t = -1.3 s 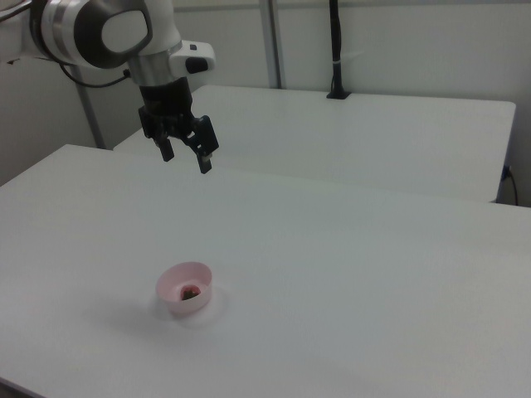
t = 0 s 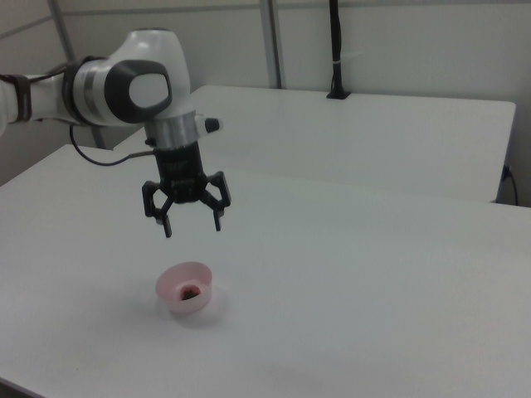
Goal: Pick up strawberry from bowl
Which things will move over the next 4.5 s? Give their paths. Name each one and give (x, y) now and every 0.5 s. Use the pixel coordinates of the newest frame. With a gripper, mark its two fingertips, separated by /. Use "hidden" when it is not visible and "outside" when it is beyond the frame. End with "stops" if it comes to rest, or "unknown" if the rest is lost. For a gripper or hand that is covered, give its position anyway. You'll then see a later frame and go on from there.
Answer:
red strawberry: (190, 294) (190, 293) (191, 293) (190, 291) (187, 283) (220, 261) (245, 262) (262, 277) (270, 284) (270, 284)
gripper: (219, 229)/(173, 235) (198, 268)/(166, 274) (197, 281)/(167, 287) (204, 289)/(180, 294) (197, 284)/(179, 288) (229, 245)/(212, 249) (275, 268)/(259, 267) (291, 273)/(262, 269) (264, 209)/(229, 202) (200, 178)/(168, 169)

